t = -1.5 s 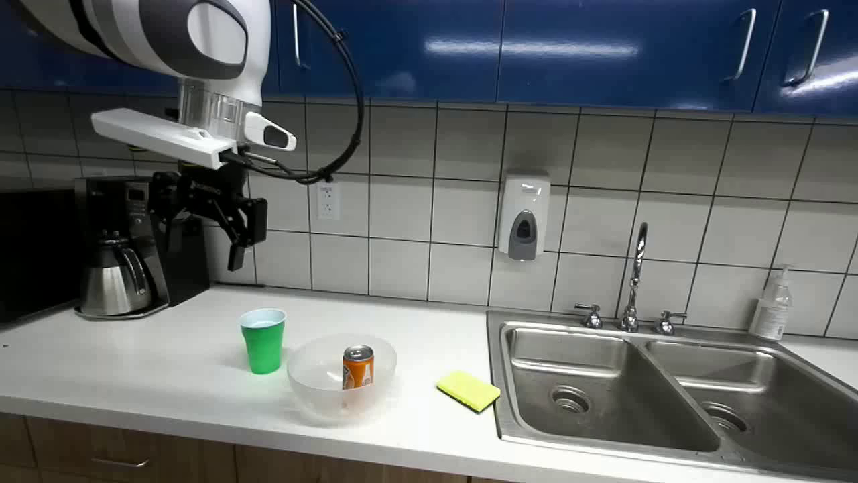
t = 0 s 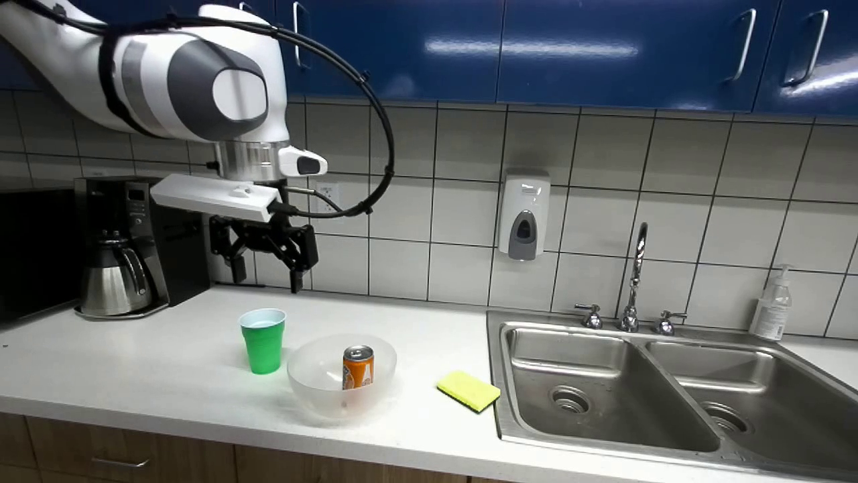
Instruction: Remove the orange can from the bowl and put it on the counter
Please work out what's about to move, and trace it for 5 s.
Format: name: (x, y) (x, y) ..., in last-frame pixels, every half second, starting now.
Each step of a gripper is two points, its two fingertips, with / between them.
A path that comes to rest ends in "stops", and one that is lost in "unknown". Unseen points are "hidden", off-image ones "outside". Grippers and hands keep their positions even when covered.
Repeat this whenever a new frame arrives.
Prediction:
orange can: (358, 374) (358, 374) (358, 374) (358, 374) (358, 374) (358, 374) (358, 374) (358, 374) (359, 373) (359, 363) (366, 341)
gripper: (296, 289)/(242, 282) (329, 312)/(278, 305) (346, 339)/(298, 331) (367, 349)/(321, 343) (377, 359)/(333, 354) (382, 365)/(340, 360) (383, 374)/(341, 369) (378, 380)/(348, 376) (377, 378)/(349, 375) (377, 368)/(349, 365) (383, 343)/(357, 341)

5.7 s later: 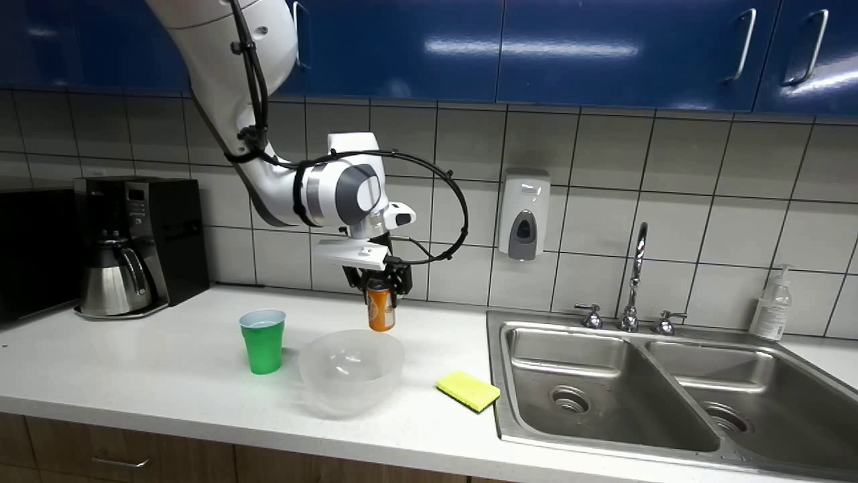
orange can: (381, 305) (398, 310) (416, 316) (433, 323) (448, 333) stops
gripper: (396, 307)/(370, 305) (412, 291)/(387, 287) (428, 305)/(403, 301) (451, 330)/(427, 325) (461, 338)/(439, 333) (464, 333)/(436, 326) (467, 328)/(435, 320) (466, 311)/(434, 304) (461, 292)/(429, 286) (444, 280)/(410, 274) (429, 270)/(391, 264)

